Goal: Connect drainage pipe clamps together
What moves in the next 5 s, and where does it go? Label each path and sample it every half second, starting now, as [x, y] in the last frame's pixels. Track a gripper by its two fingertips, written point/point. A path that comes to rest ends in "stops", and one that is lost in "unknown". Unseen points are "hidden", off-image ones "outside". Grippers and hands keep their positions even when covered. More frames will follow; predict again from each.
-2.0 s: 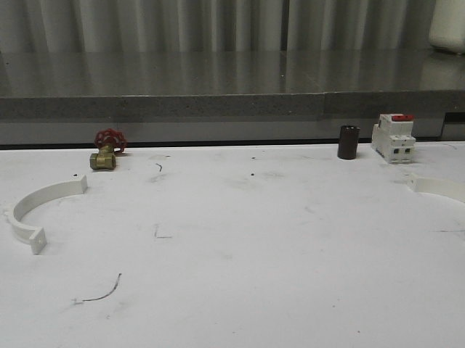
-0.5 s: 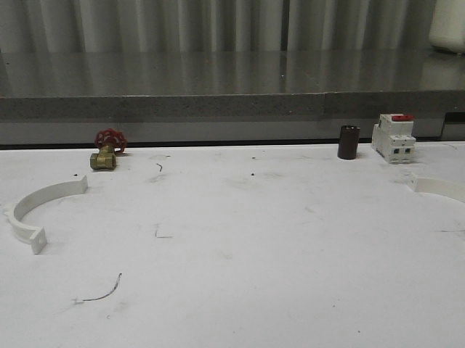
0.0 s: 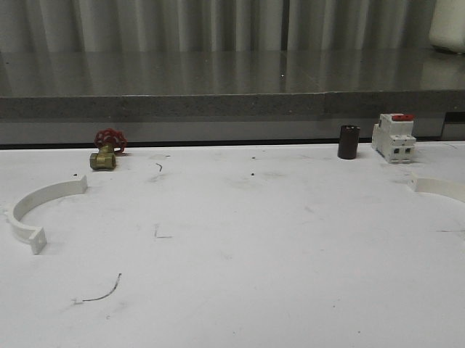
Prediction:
white half-ring pipe clamp: [45, 213] [45, 213] [45, 213] [45, 213] [45, 213] [50, 211] [62, 207] [168, 158] [242, 188] [249, 207] [250, 211]
robot's left gripper: outside outside outside outside [2, 204]/[40, 208] [18, 218]/[39, 219] [25, 216]/[36, 217] [142, 160]/[153, 160] [223, 191]/[235, 191] [216, 210]/[228, 210] [205, 208]/[234, 209]

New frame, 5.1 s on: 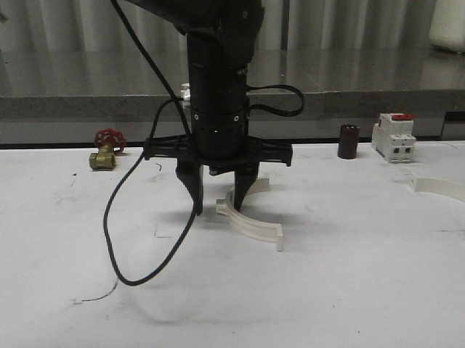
white half-ring pipe clamp: [456, 206] [456, 206] [456, 206] [456, 206] [456, 206] [456, 206] [456, 206] [456, 206] [457, 205] [457, 205] [460, 189]
robot's left gripper: [202, 203]/[232, 205] [195, 47]/[224, 51] outside outside outside stops

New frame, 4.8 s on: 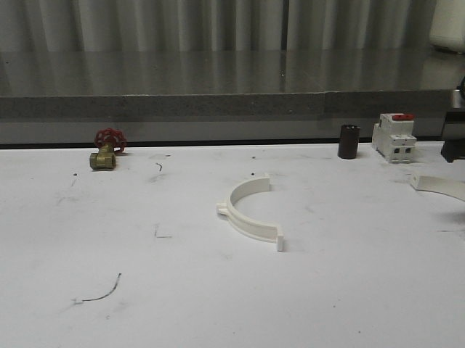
white half-ring pipe clamp: [458, 204] [462, 170] [445, 104] [358, 136] [325, 178] [315, 201] [309, 198] [308, 198] [307, 205] [305, 207] [303, 208]
robot's right gripper: outside outside outside [371, 133]/[392, 134] [338, 184]/[357, 186] [331, 200]/[349, 201] [325, 197]/[342, 198] [324, 197]/[342, 198] [324, 207]/[342, 209] [321, 207]/[339, 209] [317, 208]/[335, 210]

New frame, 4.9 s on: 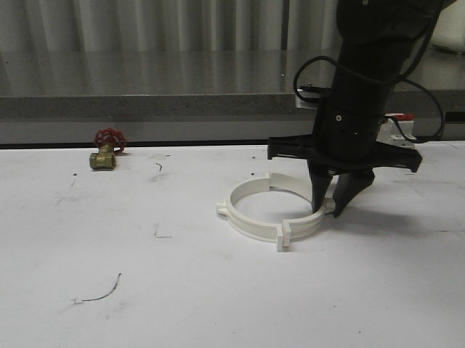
robot's right gripper: [317, 208]/[335, 210] [316, 208]/[336, 210] [314, 199]/[336, 201] [401, 61]/[423, 60] outside outside stops

